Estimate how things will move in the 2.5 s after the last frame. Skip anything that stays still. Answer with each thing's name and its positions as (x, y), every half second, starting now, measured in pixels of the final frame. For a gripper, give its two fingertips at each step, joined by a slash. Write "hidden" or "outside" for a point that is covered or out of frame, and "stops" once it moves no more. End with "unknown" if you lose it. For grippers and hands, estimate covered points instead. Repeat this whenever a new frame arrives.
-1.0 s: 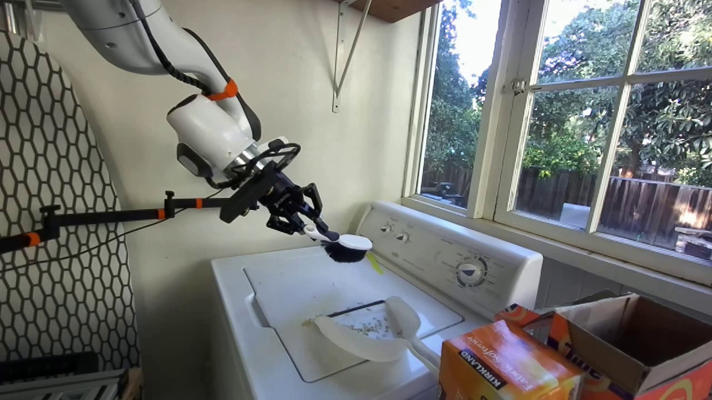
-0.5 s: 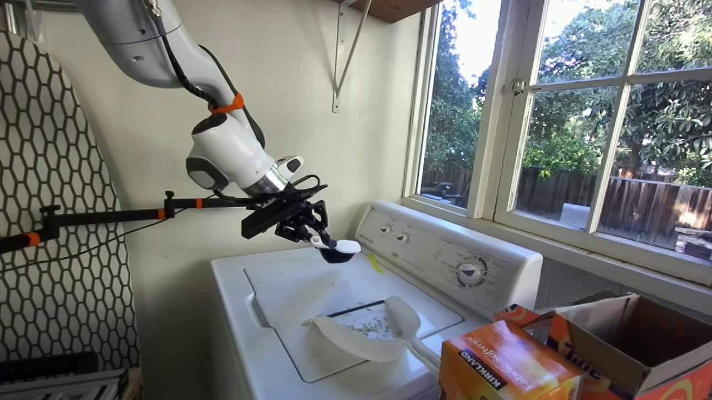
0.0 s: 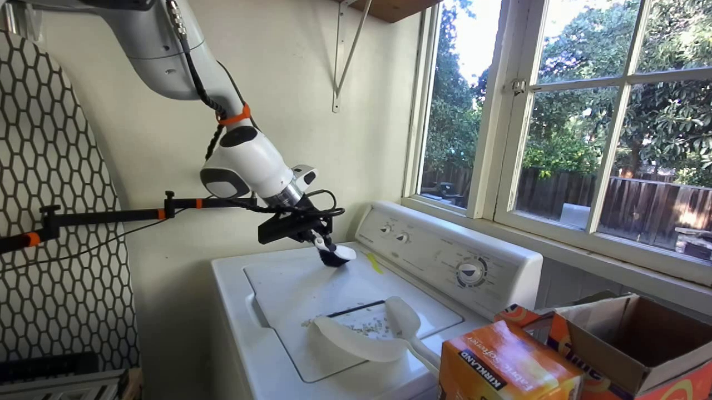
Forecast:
white brush with black bristles: (335, 252) (328, 258) (323, 268) (322, 277) stops
gripper: (329, 242)/(320, 245) (327, 250)/(318, 252) (325, 279)/(316, 280) (328, 283)/(313, 283) (344, 267)/(315, 270) (346, 275)/(318, 274)

